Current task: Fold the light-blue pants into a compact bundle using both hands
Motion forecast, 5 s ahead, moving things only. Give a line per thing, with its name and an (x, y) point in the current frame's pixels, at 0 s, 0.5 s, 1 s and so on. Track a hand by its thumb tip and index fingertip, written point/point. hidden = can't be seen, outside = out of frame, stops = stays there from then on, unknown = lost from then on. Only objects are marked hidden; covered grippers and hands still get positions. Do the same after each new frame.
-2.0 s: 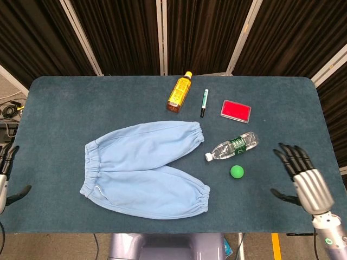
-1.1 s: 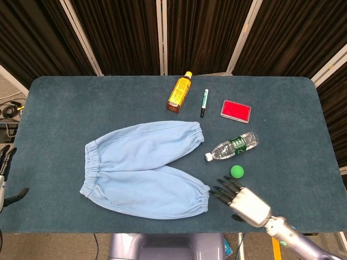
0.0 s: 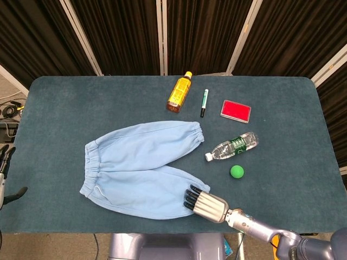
light-blue pants: (145, 170) (145, 170) (144, 169) (144, 169) (144, 168) (144, 166) (141, 154) (138, 149) (138, 147) stops
left robot hand: (27, 187)/(15, 147) (38, 190)/(34, 153) (59, 197)/(68, 171) (78, 197)/(91, 177) (85, 196)/(96, 182) (86, 193)/(92, 182) (80, 178)/(84, 164) (81, 164)/(84, 151) (84, 154)/(85, 141) (81, 146)/(83, 133) (81, 152)/(82, 122)
right robot hand: (194, 209)/(184, 204) (193, 207)/(184, 201) (191, 204)/(182, 196) (191, 204)/(182, 196) (192, 202)/(184, 194) (192, 199)/(184, 191) (188, 168)/(182, 160) (183, 145)/(178, 137) (181, 133)/(176, 121) (181, 140)/(172, 108) (186, 142)/(175, 108)

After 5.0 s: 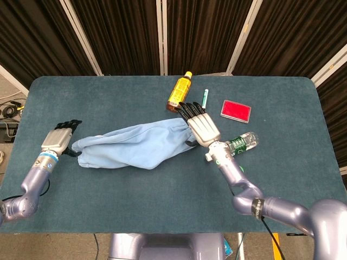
light-blue pants: (139, 145) (139, 145) (139, 145) (139, 145) (140, 144) (140, 144) (141, 143) (135, 143) (113, 146) (78, 151) (92, 151)
left robot hand: (81, 153)/(82, 121) (70, 155)/(75, 118) (62, 165)/(81, 134) (74, 169)/(99, 150) (83, 167)/(106, 149) (89, 168)/(110, 145) (93, 162)/(110, 145) (89, 158)/(102, 147) (64, 160)/(76, 148) (30, 163)/(41, 152) (63, 154)/(72, 145)
right robot hand: (186, 142)/(176, 108) (215, 157)/(208, 119) (258, 174)/(261, 135) (275, 180)/(286, 141) (278, 179)/(292, 140) stops

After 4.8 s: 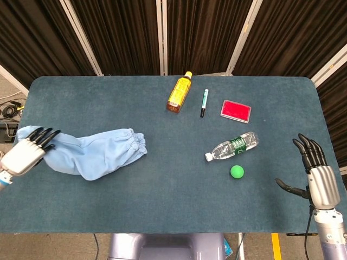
light-blue pants: (85, 152) (102, 150) (107, 150) (111, 151) stops
left robot hand: (44, 157)/(55, 146) (91, 149)/(99, 142) (115, 151)/(126, 143) (131, 153)/(148, 140) (134, 154)/(158, 131) (123, 146)/(139, 114) (99, 145)/(111, 121) (101, 150)/(112, 131) (116, 155)/(128, 139) (117, 157)/(129, 137) (104, 157)/(113, 125)
right robot hand: (275, 179)/(293, 139) (278, 177)/(296, 138) (281, 175)/(300, 136) (283, 174)/(303, 135) stops

